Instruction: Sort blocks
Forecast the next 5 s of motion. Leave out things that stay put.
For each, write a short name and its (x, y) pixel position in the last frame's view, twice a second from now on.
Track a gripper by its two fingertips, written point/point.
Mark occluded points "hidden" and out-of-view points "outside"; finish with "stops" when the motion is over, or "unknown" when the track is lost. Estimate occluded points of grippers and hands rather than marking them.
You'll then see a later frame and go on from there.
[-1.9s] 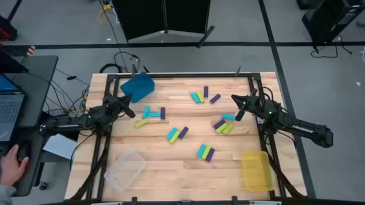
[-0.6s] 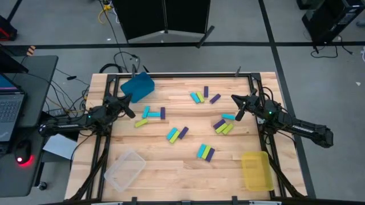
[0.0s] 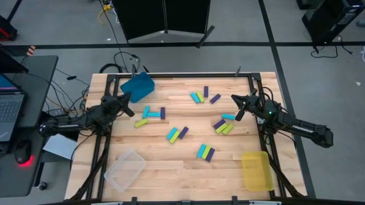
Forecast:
robot's left gripper: (132, 92)/(132, 92) (137, 98)/(137, 98) (145, 106)/(145, 106) (156, 112)/(156, 112) (148, 120)/(148, 120) (144, 122)/(144, 123) (140, 122)/(141, 126) (141, 118)/(143, 123) (140, 118)/(143, 122) (139, 119)/(142, 124) (138, 120)/(142, 125)

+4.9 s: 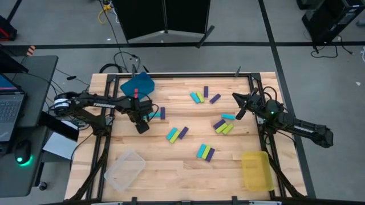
lime green block: (141, 122) (141, 121) (143, 120) (148, 110) hidden hidden hidden hidden hidden (141, 91) hidden
robot's left gripper: (138, 119)/(142, 125) (139, 122)/(140, 125) (139, 120)/(141, 124) (147, 109)/(148, 112) (139, 89)/(141, 92) (137, 86)/(139, 89) (139, 89)/(141, 92) (140, 91)/(142, 93) (141, 85)/(144, 89) (155, 79)/(157, 81) (164, 84)/(165, 86)

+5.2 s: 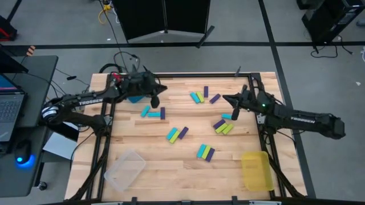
robot's left gripper: (168, 88)/(168, 89) (171, 95)/(172, 96) (172, 96)/(172, 97) (172, 97)/(172, 98) (172, 98)/(172, 99) (172, 98)/(172, 99) (172, 100)/(172, 101) (173, 103)/(173, 104) (180, 113)/(180, 114) (181, 115)/(181, 115) (177, 114)/(176, 114)
robot's right gripper: (222, 96)/(222, 96) (216, 96)/(216, 95) (215, 99)/(215, 98) stops

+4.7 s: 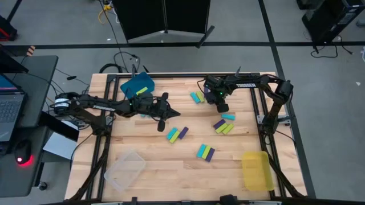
robot's right gripper: (217, 104)/(216, 100) (213, 101)/(213, 98) (214, 111)/(214, 107) (227, 133)/(227, 130) (237, 151)/(238, 147) (254, 161)/(254, 156) (256, 161)/(255, 157) (255, 161)/(255, 157) (255, 161)/(255, 156) (255, 164)/(255, 158) (258, 163)/(258, 157)

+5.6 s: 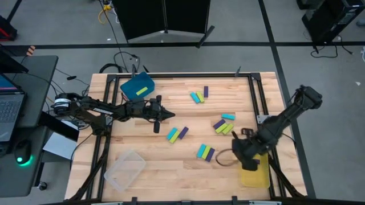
turquoise block: (201, 151) (201, 151) (201, 151) (201, 151) (202, 150) (203, 150) (203, 150) (203, 150) (203, 150) (202, 149) (198, 144)
robot's right gripper: (242, 153)/(242, 152) (218, 145)/(218, 144) (206, 144)/(206, 143) (203, 147)/(203, 147) (203, 146)/(203, 146) (203, 145)/(203, 145) (206, 150)/(204, 145) (207, 151)/(205, 145) (208, 150)/(206, 145) (208, 149)/(207, 146) (206, 146)/(205, 144)

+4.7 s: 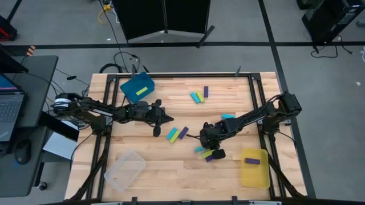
turquoise block: (201, 149) (197, 142) (191, 132) (188, 130) (188, 130) (187, 131) (182, 132) (163, 145) (148, 153) (137, 159) (134, 162)
robot's left gripper: (174, 119)/(174, 120) (174, 123)/(174, 123) (177, 125)/(177, 131) (181, 127)/(181, 135) (184, 128)/(184, 135) (184, 130)/(184, 132) (178, 130)/(178, 133) (160, 144)/(159, 146) (142, 154)/(142, 157) (132, 157)/(132, 159) (132, 160)/(132, 162)
robot's right gripper: (208, 148)/(207, 146) (204, 142)/(203, 140) (196, 135)/(196, 132) (193, 133)/(193, 131) (193, 133)/(193, 131) (192, 133)/(192, 131) (193, 132)/(193, 127) (194, 127)/(194, 127) stops

